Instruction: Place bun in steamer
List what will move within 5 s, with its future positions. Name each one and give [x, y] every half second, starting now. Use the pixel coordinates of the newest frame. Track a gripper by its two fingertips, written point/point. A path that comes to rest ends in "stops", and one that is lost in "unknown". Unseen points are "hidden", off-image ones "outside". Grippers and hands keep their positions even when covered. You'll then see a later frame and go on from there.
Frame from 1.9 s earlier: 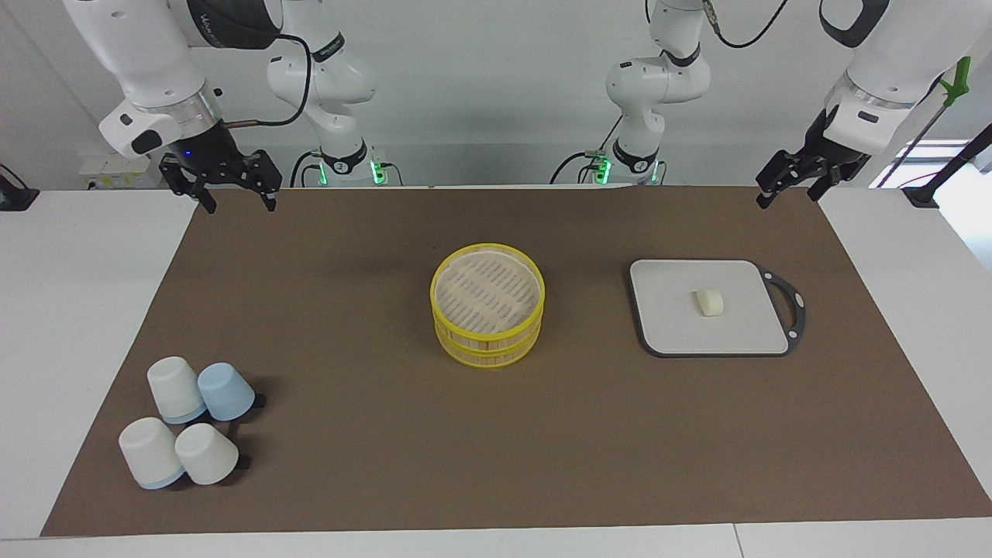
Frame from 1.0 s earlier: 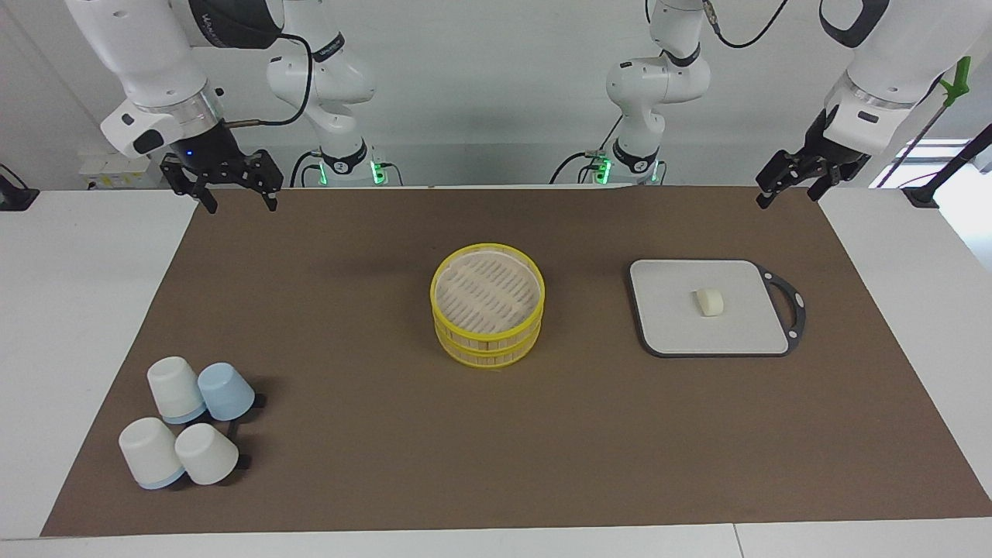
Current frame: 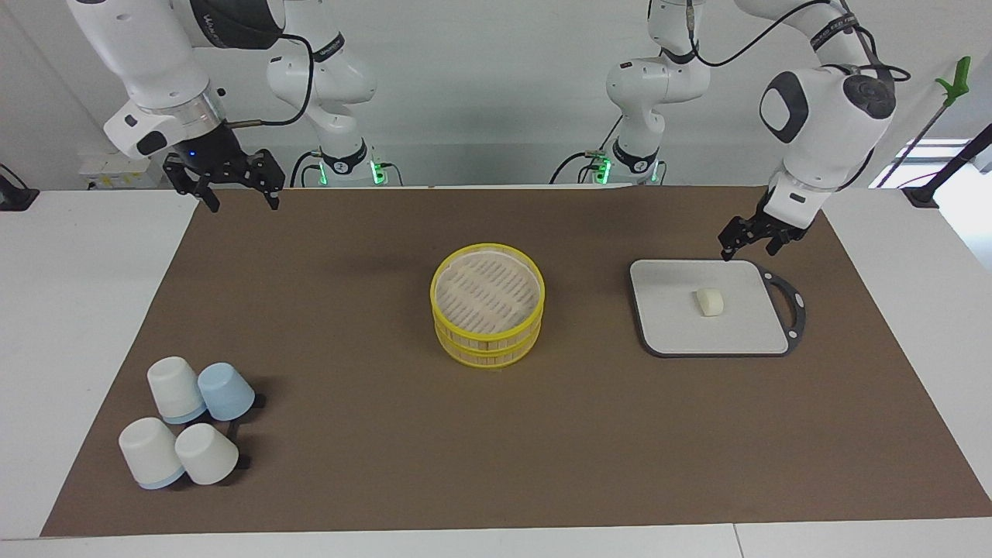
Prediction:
small white bun: [710, 302] [710, 302] [710, 302] [710, 302] [711, 302] [713, 302] [721, 298] [725, 293] [719, 290] [716, 287] [714, 283]
robot's left gripper: [728, 258]/[770, 253] [709, 289]/[748, 283] [699, 302]/[736, 297] [697, 301]/[734, 296] [694, 304]/[730, 299] [699, 306]/[717, 304] [710, 301]/[725, 299] [711, 294]/[726, 292] [706, 290]/[720, 287] [703, 289]/[717, 286] [701, 283]/[716, 279]
robot's right gripper: [219, 209]/[274, 207] [230, 210]/[285, 207] [353, 223]/[404, 223] [448, 240]/[496, 242] [486, 259]/[533, 263] [506, 270]/[552, 273] [513, 284]/[559, 286] [514, 289]/[557, 292] [514, 290]/[554, 293] [533, 293]/[544, 294] [540, 288]/[544, 289]

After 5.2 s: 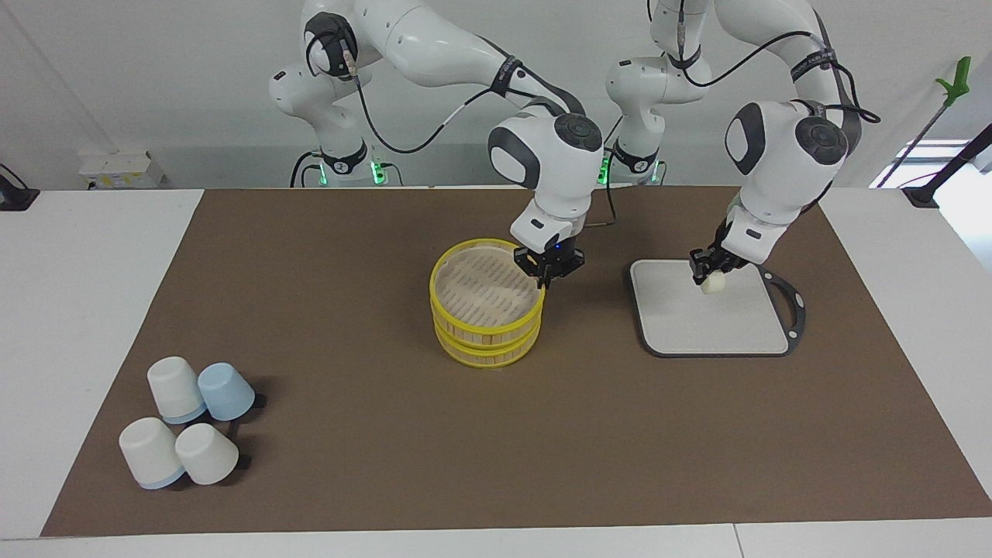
small white bun: [713, 281] [703, 281] [681, 278] [616, 278] [543, 282] [503, 289] [494, 301] stops
yellow-rimmed bamboo steamer lid: [487, 290] [461, 264] [401, 257] [343, 263] [300, 269] [299, 268] [294, 272] [282, 276] [280, 277] [277, 278] [286, 277]
robot's left gripper: [696, 282]/[711, 279] [687, 283]/[702, 279] [658, 282]/[673, 277] [598, 282]/[613, 276] [520, 287]/[537, 279] [486, 305]/[502, 297] [482, 308]/[498, 300] [475, 309]/[492, 301] [471, 311]/[506, 295] [515, 300]/[550, 279] [688, 285]/[723, 263]
robot's right gripper: [534, 283]/[538, 283] [513, 257]/[518, 257] [455, 248]/[461, 248] [398, 253]/[403, 253] [371, 256]/[377, 256] [372, 257]/[377, 257] [361, 261]/[366, 261] [352, 264]/[357, 263] stops

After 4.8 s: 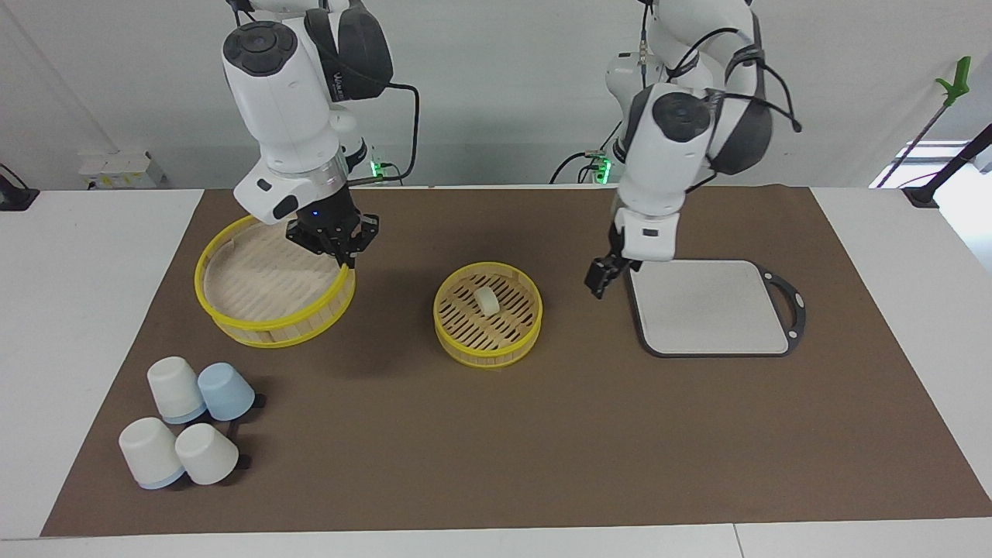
yellow-rimmed bamboo steamer lid: [274, 279] [304, 275] [358, 270] [437, 265] [472, 278] [487, 287] [487, 295] stops
robot's left gripper: [611, 295]/[644, 270] [758, 257]/[797, 241] [774, 226]/[815, 213] [756, 217]/[799, 205] [764, 215]/[808, 204] [758, 216]/[802, 206] stops
robot's right gripper: [344, 265]/[349, 265] [365, 265]/[370, 264] [449, 265]/[454, 265] [500, 265]/[505, 266] [529, 288]/[533, 289] [540, 289]/[544, 290] [540, 299]/[544, 300] [537, 300]/[541, 301] [540, 300]/[544, 301] [540, 303]/[544, 303] [528, 299]/[558, 302]

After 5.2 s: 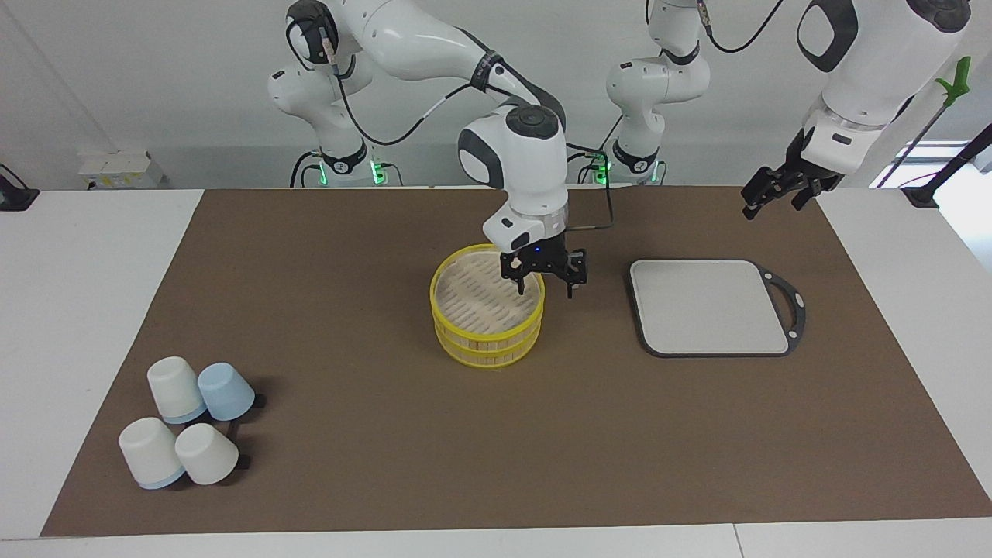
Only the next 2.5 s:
robot's right gripper: [523, 293]/[567, 296] [421, 277]/[475, 273] [269, 240]/[327, 234] [215, 221]/[272, 221] [201, 222]/[257, 224] [198, 223]/[254, 226]

